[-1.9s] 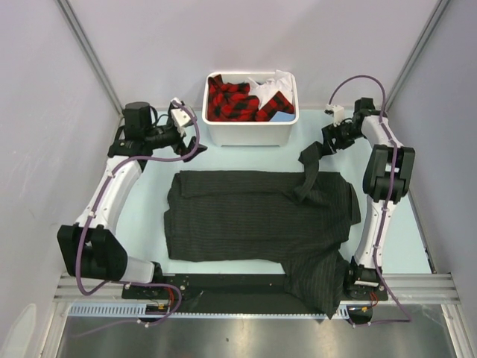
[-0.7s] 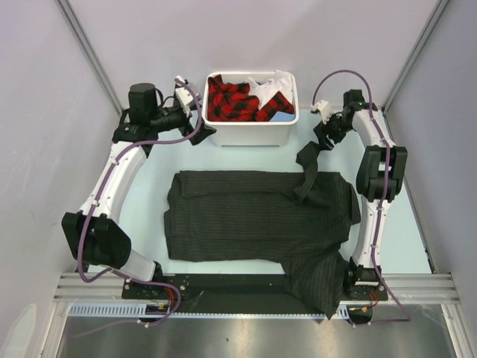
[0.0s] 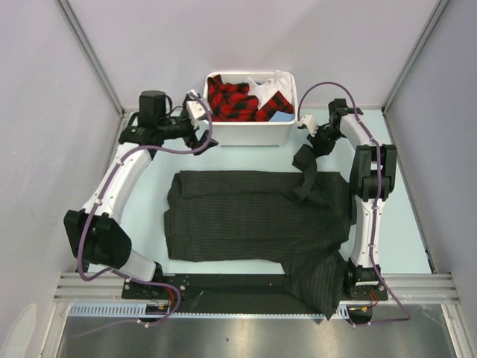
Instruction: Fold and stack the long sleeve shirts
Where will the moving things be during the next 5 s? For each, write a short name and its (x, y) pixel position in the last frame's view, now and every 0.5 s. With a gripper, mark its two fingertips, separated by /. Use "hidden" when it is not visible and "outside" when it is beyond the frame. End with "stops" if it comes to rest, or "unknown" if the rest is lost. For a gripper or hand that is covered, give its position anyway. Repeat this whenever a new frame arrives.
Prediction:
robot's left gripper: (208, 119)/(219, 142) (255, 140)/(265, 163) (264, 151)/(281, 169) (263, 166)/(277, 189) (285, 160)/(297, 176) (295, 177)/(295, 177) (298, 180)/(298, 180) (299, 181)/(299, 181) (282, 165)/(286, 187) (276, 165)/(281, 196) (256, 166)/(273, 190)
robot's right gripper: (316, 156)/(316, 156) (295, 159)/(295, 159) (298, 178)/(298, 178) (307, 168)/(307, 168) (298, 171)/(298, 171) (333, 167)/(349, 155) (320, 207)/(327, 186) (305, 197)/(313, 178) (315, 174)/(315, 174) (308, 182)/(308, 182) (308, 175)/(308, 175)

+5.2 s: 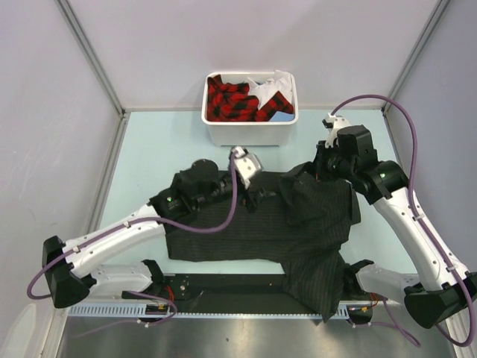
robot's left gripper: (259, 167)/(275, 193) (282, 164)/(295, 192) (288, 152)/(288, 152) (303, 169)/(303, 170) (309, 190)/(309, 190) (308, 223)/(307, 225) (304, 218)/(302, 226) (276, 203)/(279, 206) (282, 203)/(286, 202) (288, 198)/(293, 196) (288, 201)/(288, 201)
robot's right gripper: (310, 170)/(310, 170) (305, 170)/(305, 170) (308, 157)/(330, 152) (342, 181)/(353, 173) (337, 188)/(342, 182) (300, 208)/(300, 208) (306, 207)/(308, 206) (297, 201)/(299, 201) (306, 206)/(308, 206) stops

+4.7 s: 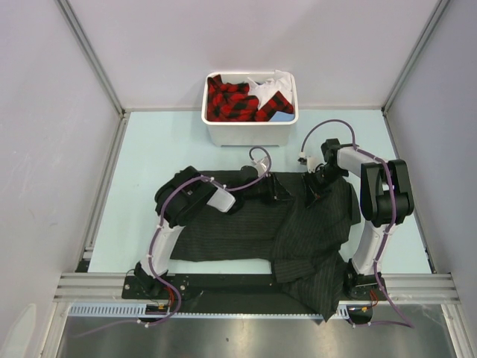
robot's left gripper: (290, 199)/(294, 197) (286, 197)/(286, 197) (269, 199)/(280, 204) (278, 257)/(272, 282) (285, 262)/(278, 285) (290, 268)/(286, 278) (294, 262)/(294, 262) (289, 227)/(289, 227) (290, 229)/(290, 229) (291, 230)/(291, 230) (281, 206)/(288, 228)
robot's right gripper: (307, 206)/(308, 206) (308, 206)/(309, 206) (307, 205)/(309, 205) (305, 212)/(307, 211) (305, 214)/(307, 213) (304, 213)/(307, 212) (305, 213)/(309, 211) (320, 202)/(327, 195) (312, 227)/(315, 214) (307, 223)/(308, 219) (307, 221)/(307, 221)

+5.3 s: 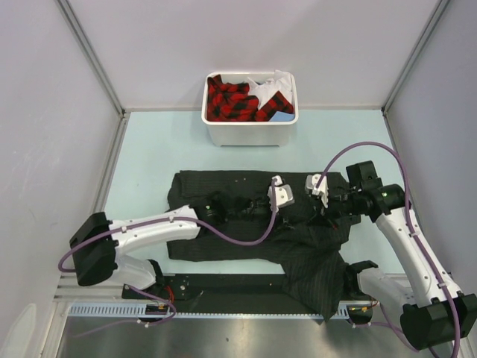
robot's left gripper: (288, 207)/(294, 227) (293, 214)/(295, 226) (291, 209)/(293, 221) (296, 216)/(297, 223) (297, 227)/(297, 227) (280, 163)/(280, 163) (226, 178)/(226, 178) (213, 177)/(213, 177) (197, 186)/(204, 185) (183, 156)/(195, 162) (173, 166)/(183, 172)
robot's right gripper: (306, 223)/(306, 223) (306, 225)/(306, 225) (306, 226)/(306, 226) (306, 225)/(306, 225) (316, 220)/(324, 203) (315, 187)/(321, 185) (312, 190)/(317, 189) (315, 193)/(319, 192) (314, 188)/(321, 186) (325, 174)/(332, 170) (326, 172)/(333, 167)

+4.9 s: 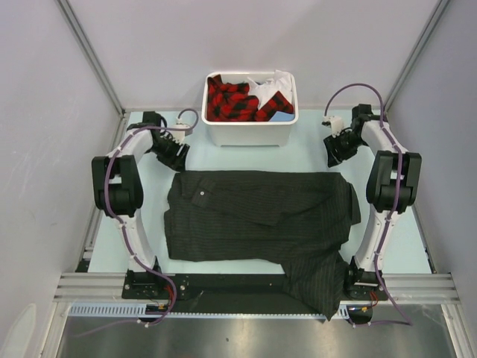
dark pinstriped long sleeve shirt: (266, 225) (266, 225) (267, 215) (268, 193) (268, 193) (268, 193) (268, 193) (268, 193) (268, 191) (269, 184) (269, 178)
robot's left gripper: (176, 165)/(185, 171) (178, 172)/(185, 176) (182, 168)/(182, 168) (177, 147)/(183, 150) (175, 176)/(182, 185) (183, 208)/(186, 221) (182, 212)/(185, 226) (186, 216)/(185, 230) (187, 228)/(187, 228) (187, 196)/(187, 196) (187, 185)/(187, 185)
robot's right gripper: (329, 166)/(336, 162) (326, 181)/(329, 177) (327, 176)/(327, 176) (323, 148)/(333, 141) (333, 206)/(341, 188) (327, 260)/(324, 239) (323, 258)/(322, 252) (323, 244)/(323, 244) (325, 230)/(325, 230) (328, 192)/(328, 192) (323, 164)/(323, 164)

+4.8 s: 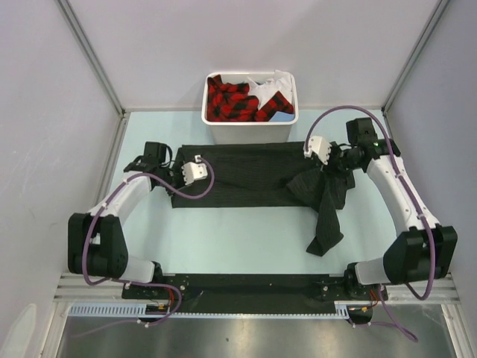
dark pinstriped long sleeve shirt: (269, 179) (268, 178) (268, 177) (268, 177) (268, 177) (268, 177) (268, 177) (268, 184) (268, 189) stops
robot's left gripper: (187, 186)/(187, 186) (189, 183)/(189, 183) (189, 180)/(189, 180) (187, 180)/(188, 181) (179, 175)/(183, 186) (184, 200)/(186, 215) (184, 199)/(184, 205) (182, 205)/(182, 205) (180, 208)/(182, 223) (189, 188)/(194, 208) (187, 182)/(194, 202)
robot's right gripper: (326, 173)/(326, 173) (318, 159)/(318, 159) (313, 154)/(313, 154) (308, 153)/(308, 152) (346, 168)/(351, 163) (340, 196)/(346, 197) (338, 195)/(343, 196) (341, 201)/(341, 201) (347, 212)/(355, 213) (323, 229)/(338, 214) (317, 239)/(328, 217)

